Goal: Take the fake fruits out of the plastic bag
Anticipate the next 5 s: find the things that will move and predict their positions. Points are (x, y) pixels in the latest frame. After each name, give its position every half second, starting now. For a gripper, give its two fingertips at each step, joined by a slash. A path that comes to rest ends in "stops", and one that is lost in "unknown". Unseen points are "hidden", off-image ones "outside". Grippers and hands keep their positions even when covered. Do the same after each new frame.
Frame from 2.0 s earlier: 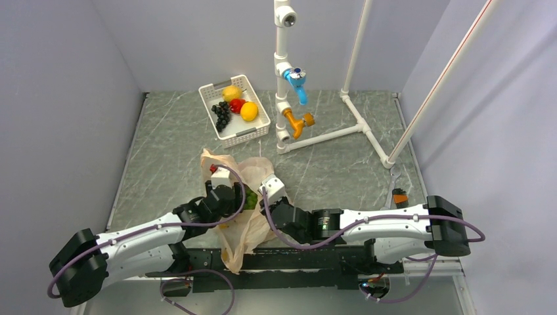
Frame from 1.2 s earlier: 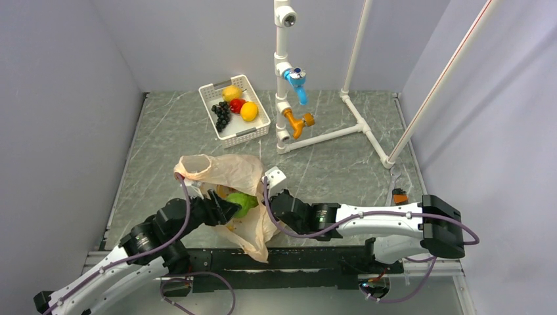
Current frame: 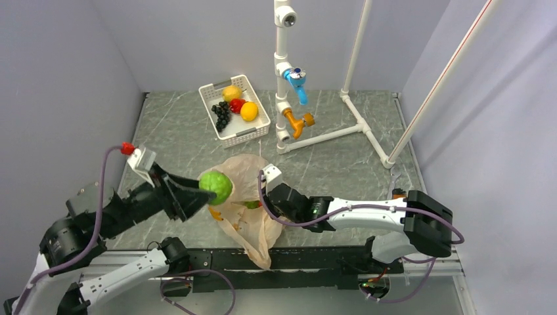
translucent beige plastic bag: (245, 205) (233, 214) (236, 213) (237, 212) (238, 212) (240, 212) (239, 210) (234, 204) (209, 199) stops
round green fruit: (215, 187) (214, 129) (225, 125) (228, 124) (229, 128) stops
robot's left gripper: (204, 183)/(215, 192) (200, 129)/(220, 131) (218, 120)/(235, 122) (218, 116)/(234, 117) (209, 123)/(233, 124) (209, 168)/(232, 177) (217, 189)/(238, 199) (208, 184)/(208, 184) (192, 203)/(192, 203) (191, 211)/(191, 211) (191, 214)/(191, 214)
robot's right gripper: (264, 201)/(264, 201) (264, 223)/(264, 223) (267, 222)/(267, 222) (274, 218)/(274, 218) (271, 219)/(271, 219) (265, 229)/(279, 214) (266, 229)/(287, 214) (273, 203)/(275, 202) (212, 166)/(225, 157) (221, 206)/(231, 193) (203, 216)/(209, 210)

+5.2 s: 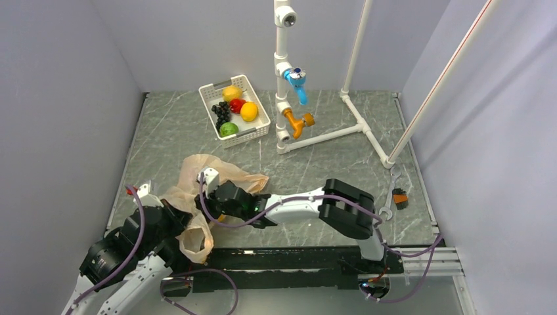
green grape bunch: hidden hidden hidden hidden hidden hidden hidden hidden (205, 204) (210, 204) (218, 176)
robot's right gripper: (194, 210)/(201, 202) (227, 211)/(237, 203) (216, 204)/(231, 191) (203, 205)/(210, 198) (186, 200)/(202, 183) (187, 199)/(203, 182) (192, 193)/(195, 190) (196, 194)/(197, 192) (196, 195)/(197, 194) (205, 198)/(207, 196) (225, 170)/(227, 168)

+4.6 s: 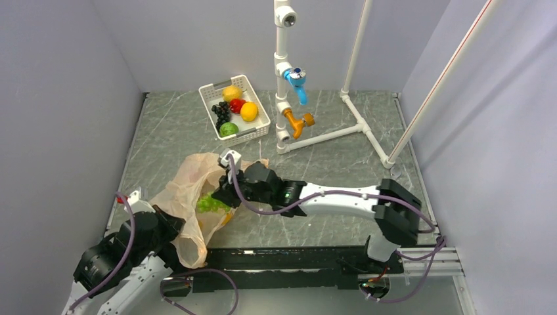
green grape bunch: (211, 204) (221, 165) hidden hidden hidden hidden (241, 123) stops
robot's right gripper: (213, 194)/(214, 192) (225, 157)/(227, 155) (228, 118)/(231, 116) (229, 110)/(230, 109) (224, 117)/(237, 108) (211, 123)/(227, 112) (212, 172)/(221, 162) (200, 199)/(207, 189) (195, 203)/(204, 193) (180, 195)/(193, 183) (178, 189)/(194, 174)

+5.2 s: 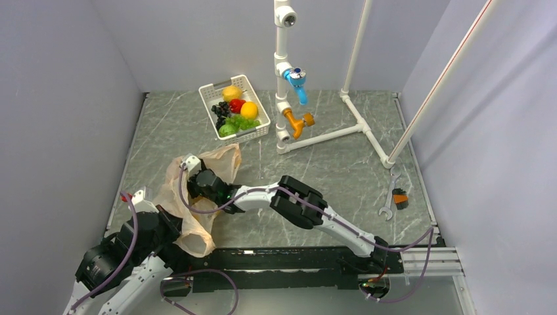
red apple: hidden hidden hidden (214, 182) (219, 171) (213, 139) (211, 119) hidden hidden hidden (230, 108)
robot's right gripper: (174, 190)/(191, 174) (182, 186)/(193, 175) (194, 186)/(205, 175) (206, 197)/(216, 185) (217, 179)/(230, 165) (207, 144)/(222, 132) (209, 127)/(222, 118) (216, 120)/(229, 111) (217, 121)/(234, 111) (219, 128)/(237, 115) (215, 158)/(227, 145)

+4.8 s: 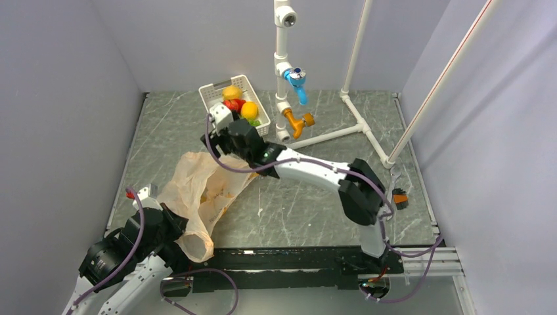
translucent beige plastic bag: (203, 198) (203, 198) (203, 198) (202, 198) (202, 200) (210, 198) (227, 191) (230, 197) (225, 202) stops
robot's left gripper: (187, 220)/(187, 220) (187, 220)/(187, 220) (187, 220)/(187, 220) (187, 220)/(187, 220) (187, 221)/(187, 221) (193, 219)/(193, 219) (218, 188)/(218, 188) (202, 215)/(202, 215) (197, 227)/(197, 227) (194, 222)/(194, 222) (193, 221)/(193, 221)
robot's right gripper: (208, 143)/(226, 127) (216, 182)/(220, 174) (197, 208)/(201, 198) (186, 211)/(191, 193) (182, 227)/(185, 203) (182, 225)/(187, 202) (221, 190)/(238, 176) (221, 196)/(239, 181) (208, 197)/(226, 179) (204, 205)/(218, 190) (198, 212)/(211, 197)

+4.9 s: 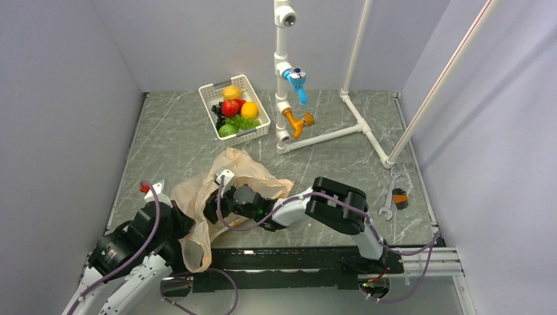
round red fruit: hidden (208, 203) hidden hidden (220, 198) (228, 193) (232, 182) (230, 150) (226, 128) (220, 117) (216, 111)
robot's right gripper: (199, 211)/(212, 196) (200, 221)/(213, 205) (193, 215)/(206, 199) (198, 214)/(209, 200) (208, 208)/(221, 194) (211, 202)/(225, 188) (228, 193)/(242, 178) (225, 163)/(243, 149) (214, 131)/(231, 121) (213, 124)/(228, 114) (210, 119)/(227, 109)

